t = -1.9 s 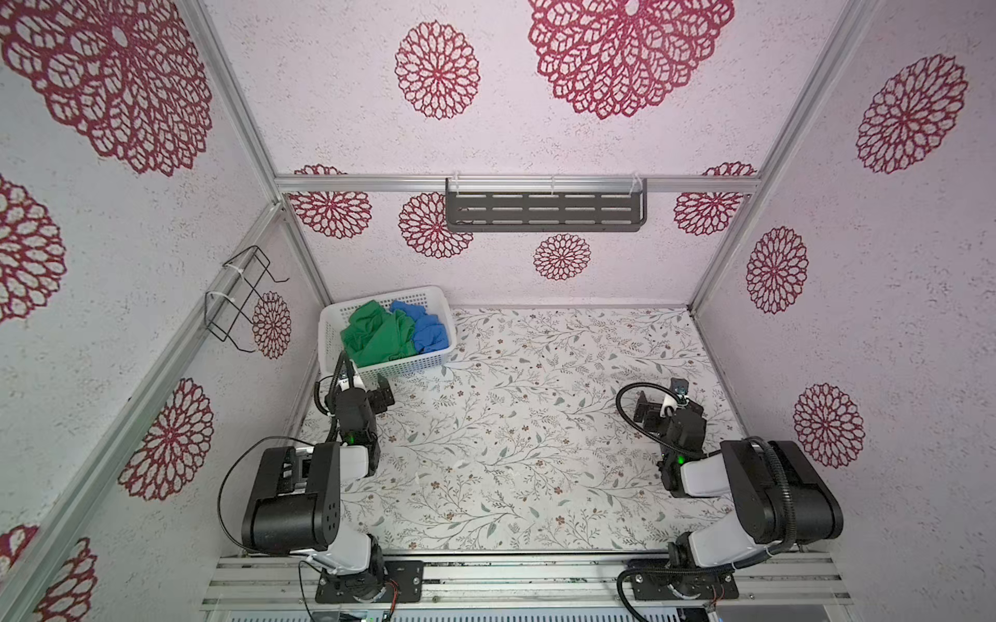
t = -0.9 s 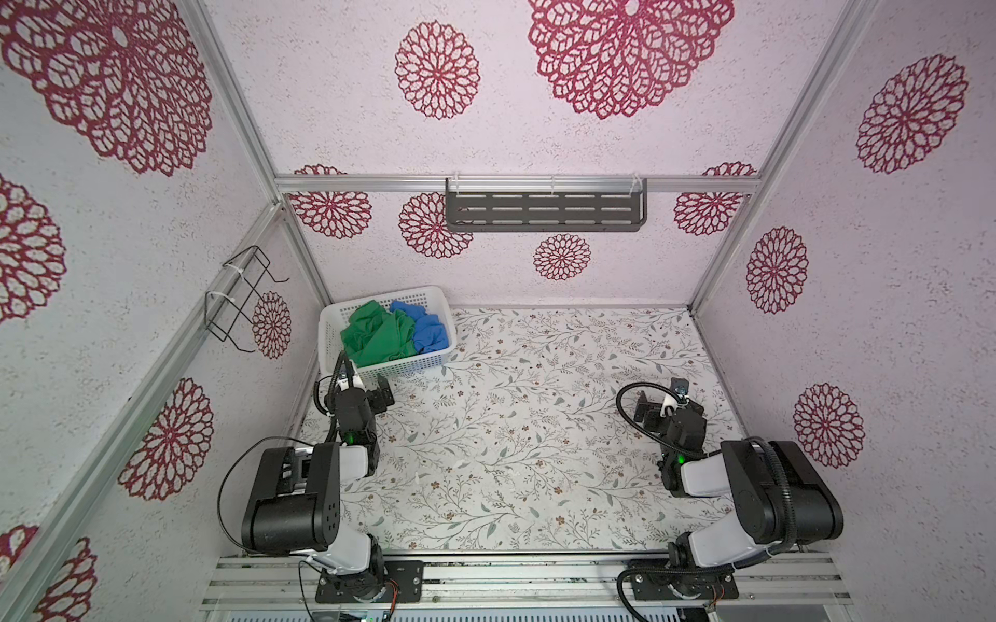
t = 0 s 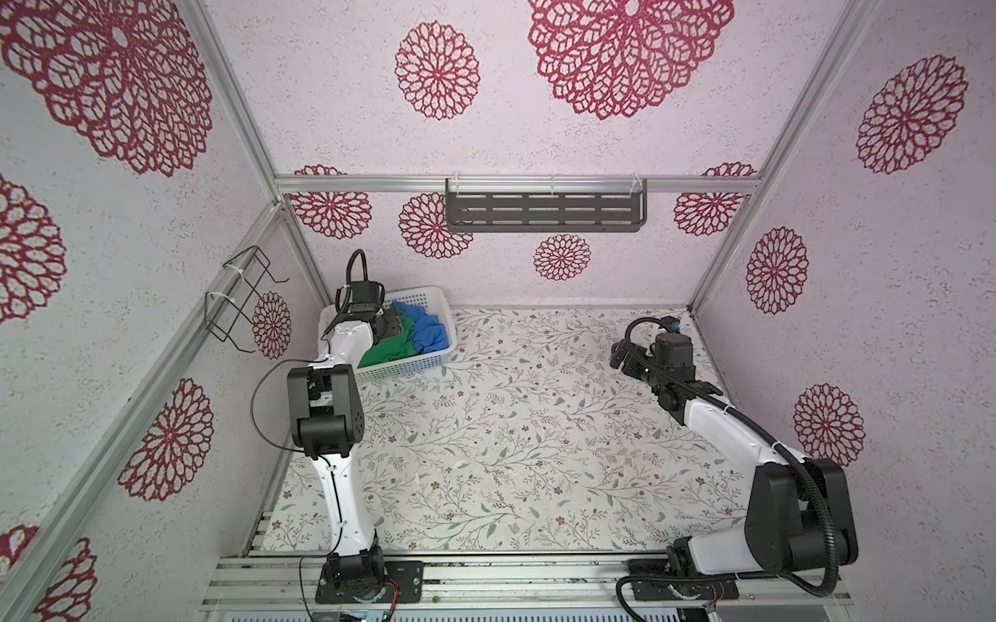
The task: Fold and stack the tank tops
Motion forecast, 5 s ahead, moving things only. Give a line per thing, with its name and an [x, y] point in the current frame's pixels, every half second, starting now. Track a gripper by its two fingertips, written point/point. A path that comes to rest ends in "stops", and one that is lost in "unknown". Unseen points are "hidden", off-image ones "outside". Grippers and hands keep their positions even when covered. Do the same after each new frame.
green tank top: [381, 337] [383, 337] [441, 327] [545, 374] [533, 389] [520, 403] [514, 410] [517, 406] [521, 396] [531, 384] [531, 384]
robot's left gripper: [372, 329]/[397, 321] [387, 323]/[388, 323] [453, 250]/[455, 251] [531, 270]/[532, 270] [502, 330]/[503, 330] [449, 380]/[469, 372] [423, 405]/[447, 393] [418, 426]/[433, 415] [443, 418]/[443, 417] [441, 429]/[462, 416] [432, 416]/[455, 405]
robot's right gripper: [615, 346]/[649, 359] [611, 348]/[646, 360] [607, 346]/[636, 356] [620, 355]/[649, 366] [593, 401]/[619, 406] [560, 423]/[579, 427] [564, 412]/[568, 412] [564, 400]/[568, 400] [568, 369]/[569, 369] [581, 375]/[608, 373] [592, 389]/[604, 391]

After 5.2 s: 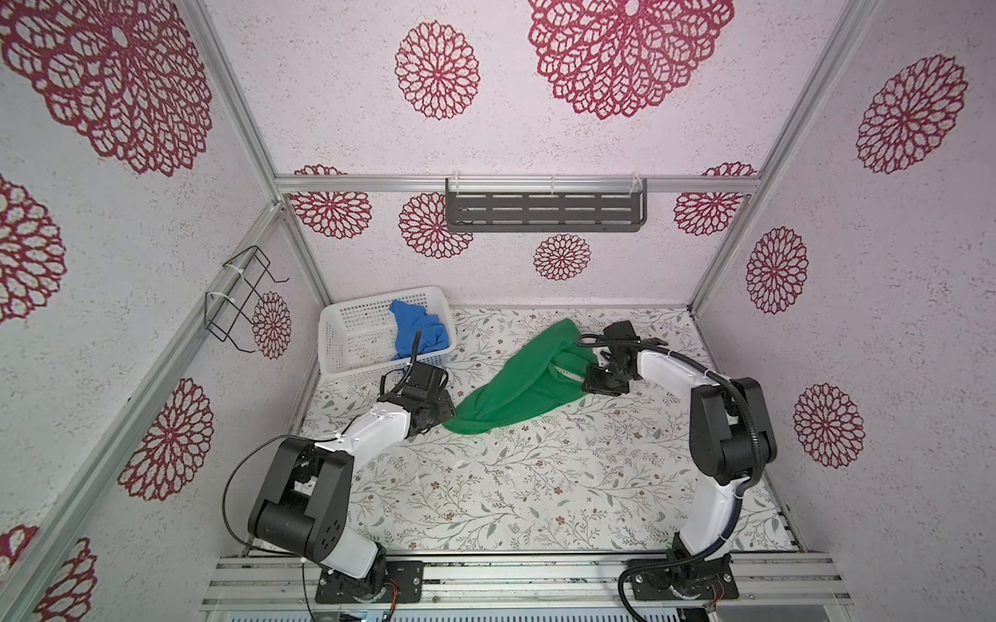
green tank top: [531, 384] [531, 384] [533, 383] [534, 382] [516, 385] [511, 358] [530, 302] [538, 337] [536, 398] [534, 413] [532, 415]
robot's left gripper: [426, 418]/[450, 407] [434, 434]/[458, 423] [449, 425]/[451, 424] [453, 376]/[455, 376] [436, 301]/[437, 301] [431, 275]/[432, 275] [461, 203]/[462, 203] [470, 318]/[471, 318] [475, 463]/[477, 463] [429, 473]/[462, 466] [437, 397]/[466, 396]
robot's right gripper: [582, 388]/[595, 390] [576, 396]/[590, 396] [586, 404]/[587, 404] [609, 385]/[610, 385] [650, 328]/[651, 328] [619, 311]/[620, 311] [641, 232]/[642, 232] [630, 346]/[631, 346] [618, 474]/[619, 474] [615, 466]/[650, 475] [580, 439]/[615, 445]

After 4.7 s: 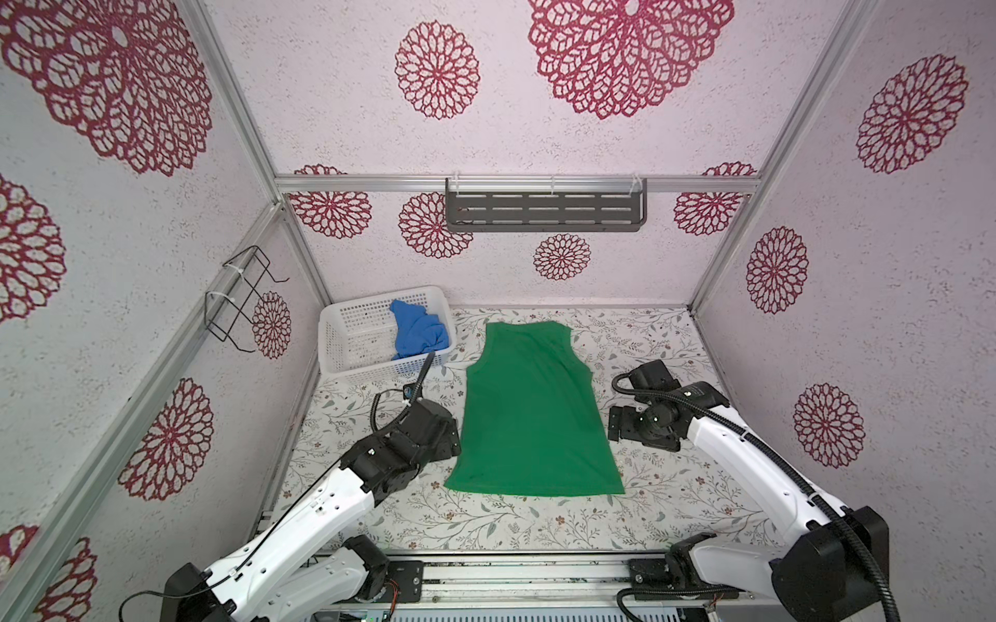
green tank top: [532, 415] [532, 415] [538, 419] [543, 421] [545, 420] [546, 418] [546, 425] [544, 434] [540, 435] stops
robot's left gripper: [419, 438]/[455, 432] [462, 381]/[485, 380] [491, 419]/[497, 419] [505, 462]/[509, 462] [491, 364]/[508, 363] [509, 376]/[516, 377] [482, 398]/[485, 398] [462, 448]/[469, 445] [467, 399]/[474, 397] [469, 395]/[474, 393] [442, 394]/[451, 391]
robot's right gripper: [610, 433]/[651, 441] [574, 455]/[600, 460] [581, 459]/[599, 463] [613, 420]/[629, 423] [604, 393]/[632, 395] [577, 456]/[592, 456] [605, 449]/[618, 452] [606, 414]/[627, 416] [604, 401]/[617, 403] [602, 405]/[610, 406] [585, 397]/[599, 399]

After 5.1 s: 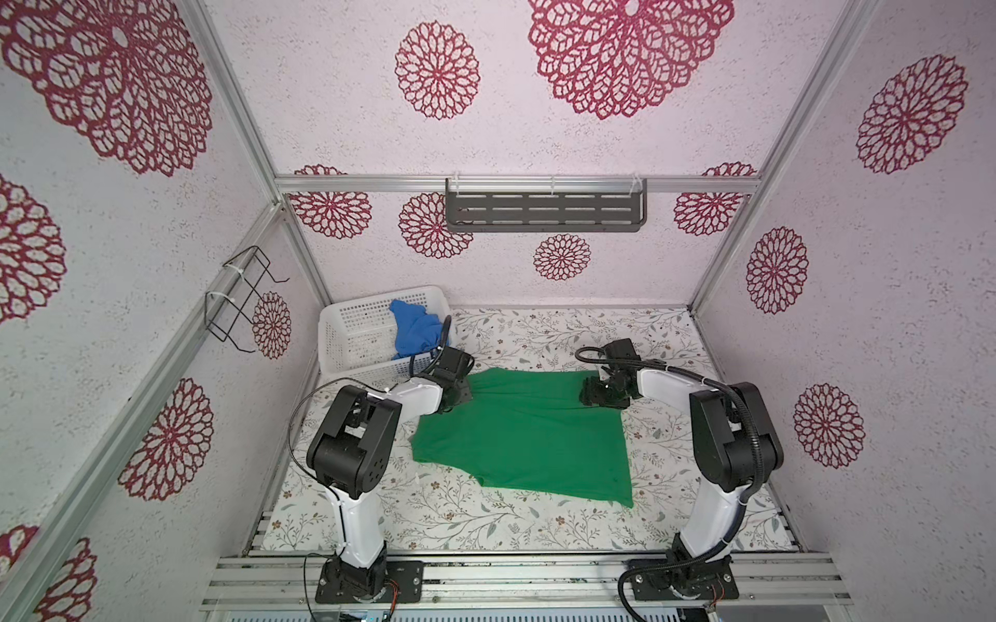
robot's left gripper: [448, 395]/[461, 391] [472, 353]/[487, 349] [450, 359]/[466, 355] [459, 357]/[482, 355] [468, 489]/[494, 473] [482, 501]/[496, 479] [483, 494]/[489, 481] [488, 488]/[489, 486] [479, 488]/[480, 487] [471, 464]/[472, 463] [481, 447]/[483, 446]
robot's right gripper: [582, 398]/[603, 400] [594, 397]/[621, 401] [614, 455]/[641, 463] [619, 480]/[638, 486] [618, 484]/[633, 490] [616, 485]/[636, 493] [615, 496]/[635, 505] [621, 500]/[627, 502] [620, 495]/[621, 496] [620, 467]/[621, 467] [622, 437]/[623, 437]

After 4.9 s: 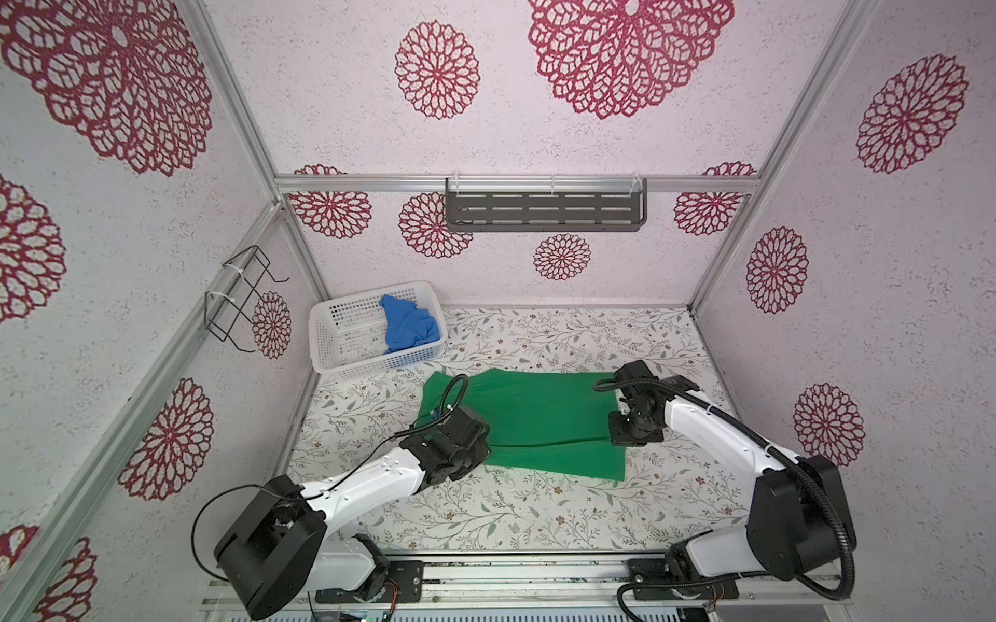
robot's left gripper: [480, 452]/[481, 450] [488, 432]/[490, 431] [477, 417]/[496, 410] [430, 449]/[449, 440] [419, 476]/[438, 465] [428, 471]/[441, 464] [434, 460]/[437, 459] [425, 443]/[426, 442] [420, 423]/[426, 420] [411, 409]/[419, 405] [411, 408]/[419, 404]
robot's right gripper: [622, 441]/[623, 441] [621, 424]/[622, 424] [622, 399]/[626, 399] [619, 402]/[630, 402] [516, 416]/[529, 408] [491, 417]/[504, 403] [496, 419]/[497, 418] [496, 403]/[496, 402] [494, 400]/[510, 385] [569, 409]/[588, 407] [603, 441]/[612, 442]

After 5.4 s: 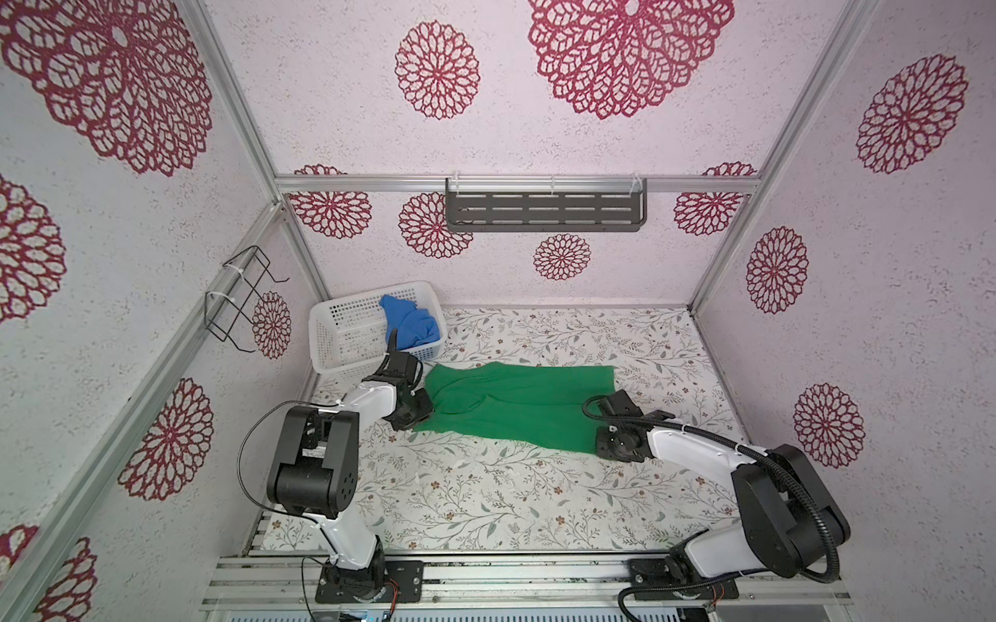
green tank top: [526, 404] [524, 409] [524, 411] [524, 411] [521, 427] [512, 456] [512, 456] [512, 456] [512, 456] [513, 452] [514, 446]
robot's left gripper: [421, 420]/[427, 416] [415, 436]/[422, 433] [438, 406]/[450, 402] [488, 427]/[497, 424] [489, 466]/[498, 463] [462, 418]/[481, 412] [468, 404]/[483, 403] [471, 408]/[482, 408] [478, 407]/[479, 407] [476, 403]/[477, 403] [478, 380]/[479, 380]
robot's right gripper: [606, 449]/[613, 450] [625, 453]/[633, 455] [613, 425]/[632, 427] [611, 432]/[614, 433] [608, 468]/[612, 469] [603, 427]/[627, 429] [610, 418]/[626, 419] [614, 416]/[629, 417] [596, 398]/[609, 398] [593, 396]/[594, 395] [601, 383]/[602, 383]

